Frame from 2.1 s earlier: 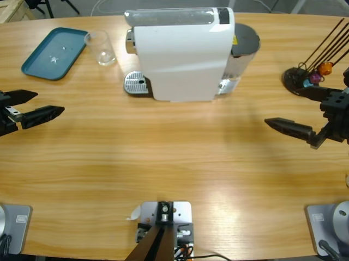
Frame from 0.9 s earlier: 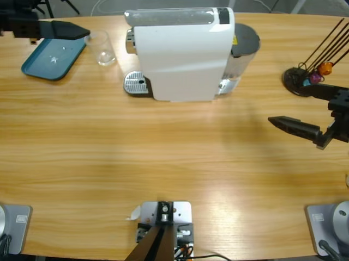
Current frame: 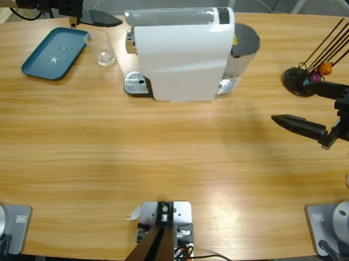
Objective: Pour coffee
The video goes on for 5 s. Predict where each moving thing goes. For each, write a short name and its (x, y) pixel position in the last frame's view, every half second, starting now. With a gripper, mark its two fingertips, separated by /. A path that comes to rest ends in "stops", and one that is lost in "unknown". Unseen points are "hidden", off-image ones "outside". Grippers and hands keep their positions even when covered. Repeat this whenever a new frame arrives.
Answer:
silver coffee machine lever: (169, 17) (169, 17) (170, 16) (185, 8) (204, 5) (210, 5) stops
robot's left gripper: (108, 15)/outside (116, 13)/outside outside (115, 1)/(115, 1) outside outside outside outside outside/(1, 97) outside/(4, 98) outside/(4, 98)
robot's right gripper: (289, 118)/(318, 89) (289, 118)/(318, 89) (289, 118)/(318, 89) (289, 118)/(318, 89) (289, 118)/(318, 89) (293, 122)/(323, 94) (342, 78)/outside (332, 69)/outside (324, 71)/outside (320, 66)/outside (326, 70)/(348, 73)

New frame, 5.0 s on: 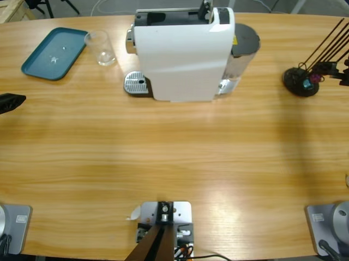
orange coffee capsule: (325, 69) (325, 68) (325, 67) hidden hidden hidden (248, 42) (209, 26) (171, 9) (150, 1) hidden
robot's right gripper: (326, 71)/(347, 73) (333, 73)/(337, 74) (335, 73)/(335, 73) outside outside (345, 23)/(345, 23) (237, 15)/(237, 15) (168, 10)/(168, 10) outside outside (166, 7)/(167, 4)

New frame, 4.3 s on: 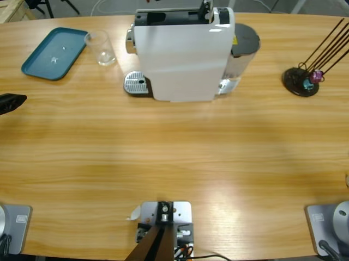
robot's right gripper: outside (167, 3)/(167, 3) (161, 23)/outside (160, 4)/outside outside outside outside outside outside outside outside

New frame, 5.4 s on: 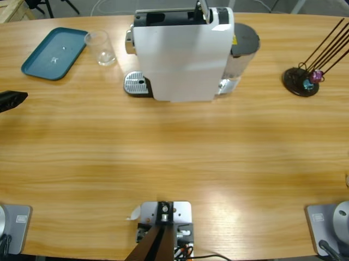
silver coffee machine lever: (204, 5) (196, 5) (183, 7) (173, 8) (172, 11) (170, 15) stops
robot's left gripper: outside/(6, 96) outside/(6, 96) outside/(6, 96) outside/(6, 96) outside/(6, 96) outside/(7, 96) outside/(8, 97) outside/(8, 97) outside/(16, 98) (29, 57)/(64, 70) (50, 43)/(78, 44)
robot's right gripper: outside outside outside outside outside (148, 5)/(148, 5) (148, 16)/(148, 16) (143, 47)/(179, 12) (266, 85)/(300, 38) (291, 116)/(323, 77) (289, 114)/(322, 79)

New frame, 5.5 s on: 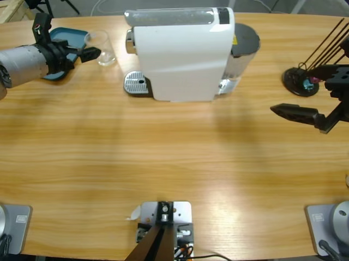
clear cup: (100, 48) (100, 48) (100, 48) (100, 48) (100, 48) (100, 48) (99, 49) (101, 59) (111, 77) (119, 76) (128, 74)
robot's left gripper: (67, 47)/(93, 51) (69, 43)/(95, 46) (75, 42)/(100, 45) (78, 39)/(102, 42) (79, 35)/(103, 37) (85, 38)/(97, 39) (85, 38)/(97, 39) (87, 41)/(99, 46) (95, 63)/(106, 70) (104, 61)/(114, 67) (114, 56)/(135, 70)
robot's right gripper: (286, 108)/(320, 75) (285, 104)/(319, 73) (280, 104)/(313, 73) (277, 103)/(310, 73) (278, 103)/(311, 73) (277, 101)/(310, 71) (277, 101)/(310, 71) (289, 101)/(323, 70) (298, 102)/(333, 69) stops

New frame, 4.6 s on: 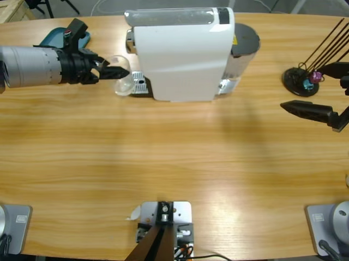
clear cup: (120, 76) (130, 74) stops
robot's left gripper: (105, 62)/(116, 69) (115, 56)/(135, 70) (109, 53)/(130, 69) (60, 46)/(85, 64) (16, 81)/(46, 91) (8, 79)/(36, 90) (10, 81)/(38, 92) (12, 81)/(39, 93) stops
robot's right gripper: (297, 104)/(331, 72) (298, 103)/(332, 71) (297, 103)/(332, 71) (295, 104)/(329, 72) (306, 33)/(317, 26) outside outside outside outside (232, 3)/(232, 3) (232, 3)/(232, 3)

